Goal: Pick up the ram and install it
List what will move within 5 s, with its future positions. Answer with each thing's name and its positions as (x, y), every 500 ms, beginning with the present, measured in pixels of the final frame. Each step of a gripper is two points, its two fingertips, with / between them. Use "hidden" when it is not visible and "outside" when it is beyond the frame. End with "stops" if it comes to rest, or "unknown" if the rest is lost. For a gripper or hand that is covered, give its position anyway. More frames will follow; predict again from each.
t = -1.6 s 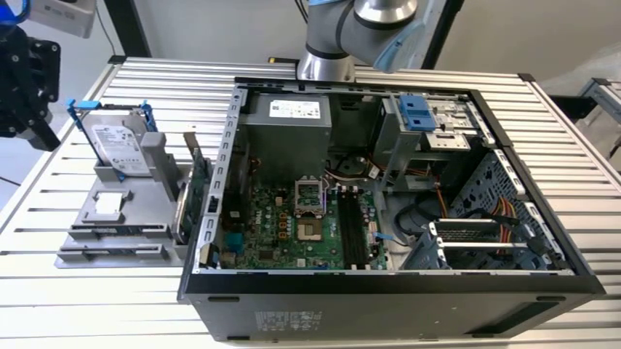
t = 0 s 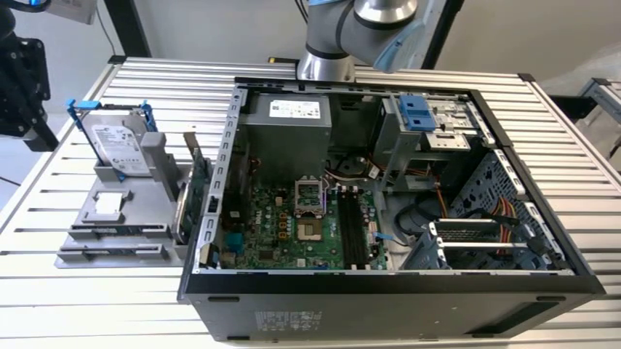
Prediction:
gripper: (47, 145)/(47, 145) (47, 146)/(47, 146) (47, 146)/(47, 146) (47, 146)/(47, 146) (45, 149)/(45, 149) (43, 152)/(43, 152) (43, 152)/(43, 152) (43, 152)/(43, 152) (50, 116)/(21, 175) stops

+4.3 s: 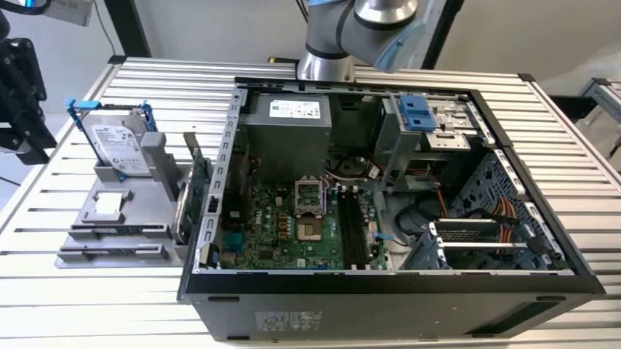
gripper: (50, 116)/(21, 176) (50, 117)/(21, 177) (51, 118)/(22, 178) (52, 120)/(24, 180) (54, 122)/(26, 182) (56, 124)/(29, 184) (57, 125)/(29, 185) (57, 126)/(30, 186) (58, 127)/(31, 187) stops

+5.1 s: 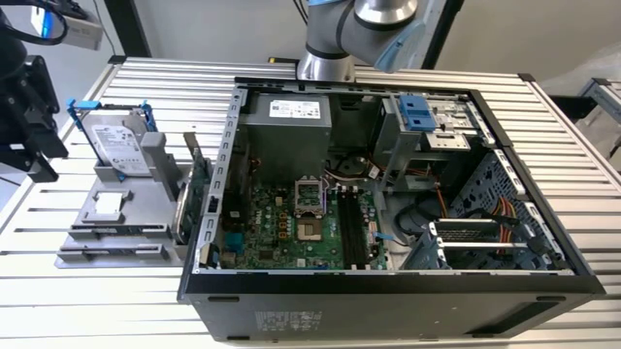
gripper: (60, 131)/(34, 190) (61, 132)/(36, 191) (62, 134)/(37, 193) (65, 137)/(40, 196) (66, 138)/(42, 197) (67, 139)/(43, 198) stops

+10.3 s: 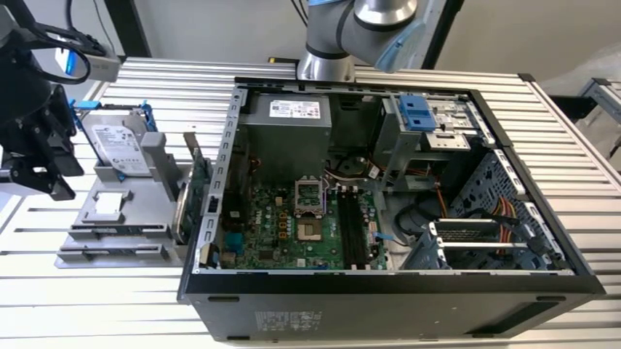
gripper: (76, 151)/(54, 209) (76, 152)/(55, 210) (77, 153)/(56, 211) (78, 155)/(57, 212) (79, 156)/(58, 214) (80, 157)/(60, 215) (81, 159)/(61, 217) (81, 162)/(60, 220) (80, 165)/(60, 223) (79, 168)/(59, 227) (79, 170)/(58, 230)

